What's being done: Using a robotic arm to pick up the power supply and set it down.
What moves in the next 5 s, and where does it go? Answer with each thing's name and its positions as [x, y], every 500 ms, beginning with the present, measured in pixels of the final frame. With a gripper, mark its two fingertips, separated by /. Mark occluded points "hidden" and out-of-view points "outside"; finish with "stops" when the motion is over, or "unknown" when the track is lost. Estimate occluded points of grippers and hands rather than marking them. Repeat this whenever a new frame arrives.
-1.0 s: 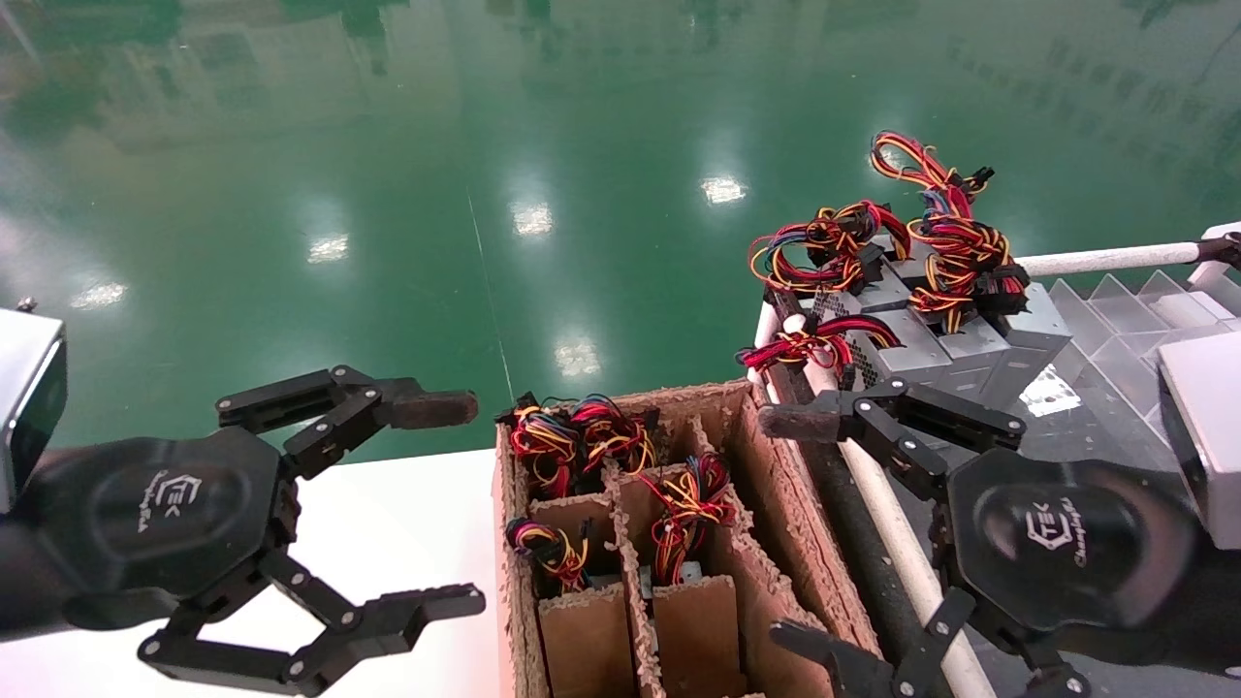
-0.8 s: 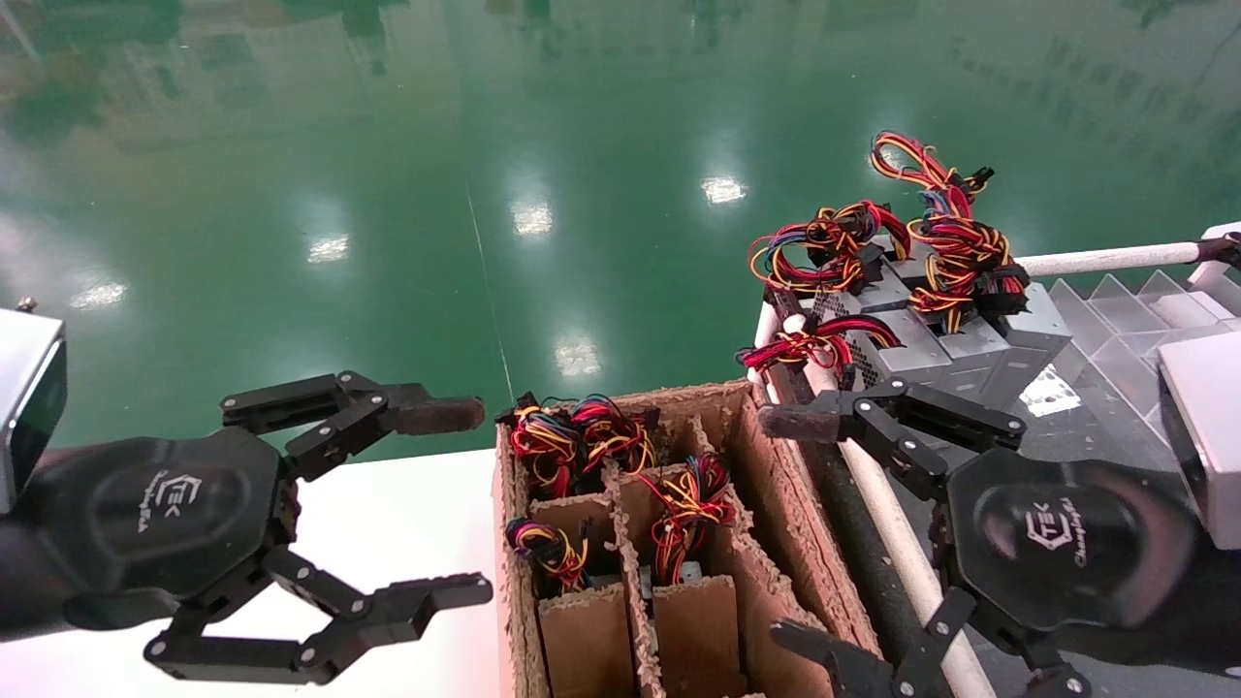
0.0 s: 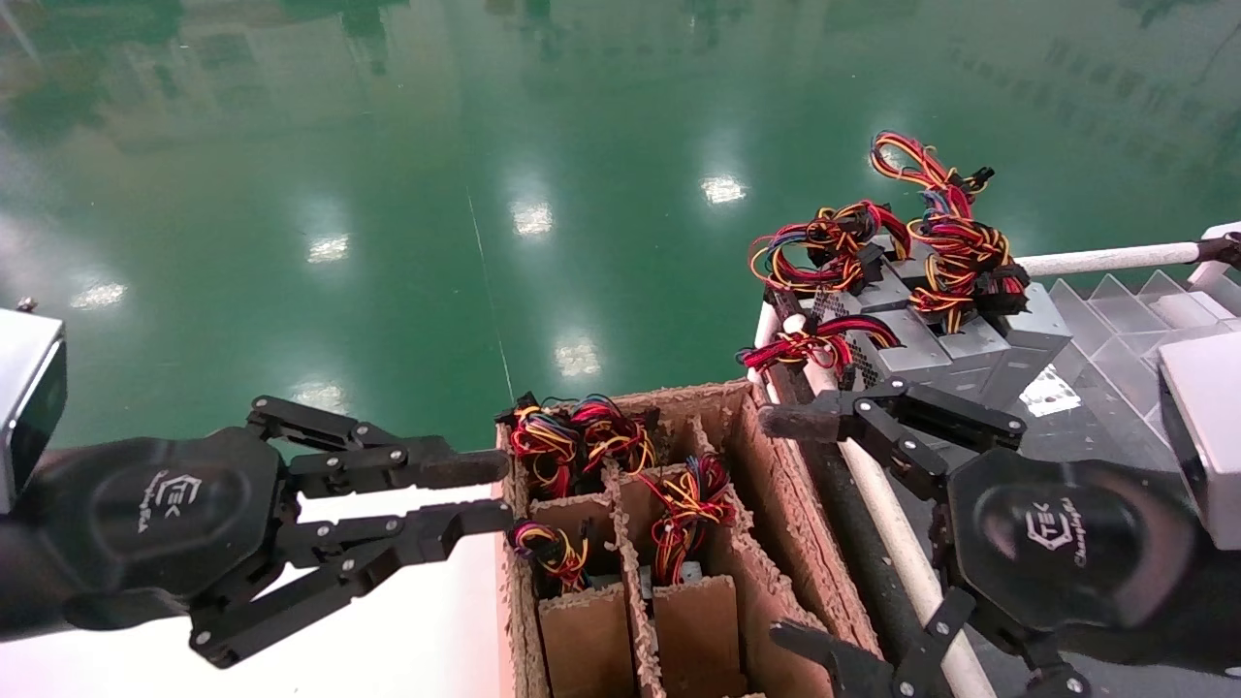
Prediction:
grey power supply with coloured cables: [683, 554] [683, 554] [683, 554] [683, 554] [683, 554] [681, 554] [678, 559] [677, 571] [679, 592] [685, 626] [683, 597]
robot's left gripper: [409, 508]/[412, 446] [414, 483]/[415, 469] [415, 481]/[415, 470] [411, 501]/[413, 452] [394, 543]/[401, 420] [372, 573]/[385, 401] stops
robot's right gripper: [737, 591]/[755, 431] [695, 512]/[726, 407] [686, 484]/[710, 405] [703, 478]/[720, 399] [701, 481]/[716, 403] [695, 485]/[707, 418] [688, 483]/[694, 447] [686, 479]/[688, 469] [685, 493]/[686, 489] [679, 533]/[681, 530] [691, 524]/[693, 521]

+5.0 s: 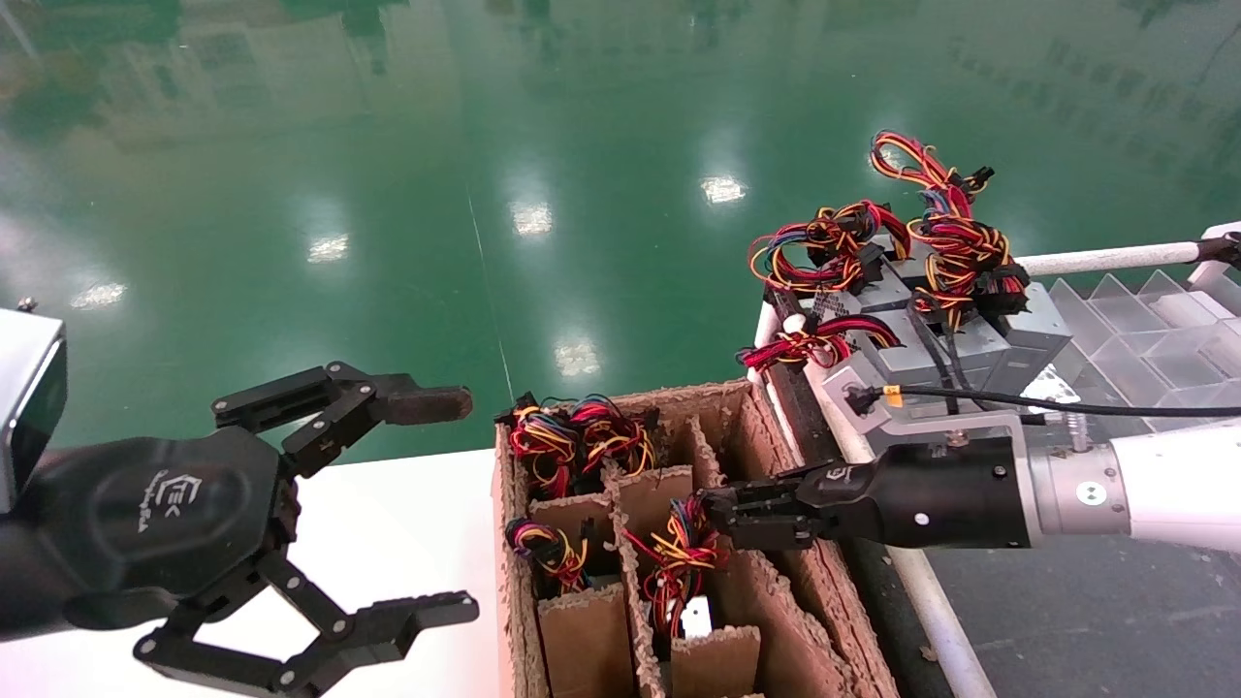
grey power supply with coloured cables: [683, 597] [679, 584] [680, 560] [726, 502] [802, 420] [916, 385] [1001, 420] [999, 431] [954, 426] [935, 419] [936, 420]
robot's right gripper: [691, 524]/[693, 521] [685, 509]/[686, 507] [672, 471]/[674, 470] [709, 366]/[710, 367] [818, 205]/[818, 207] [1064, 101]/[1062, 104] [1184, 173]/[1182, 176] [1098, 242]/[1098, 244] [991, 248]/[992, 250] [959, 255]/[960, 256] [968, 261]/[972, 264]

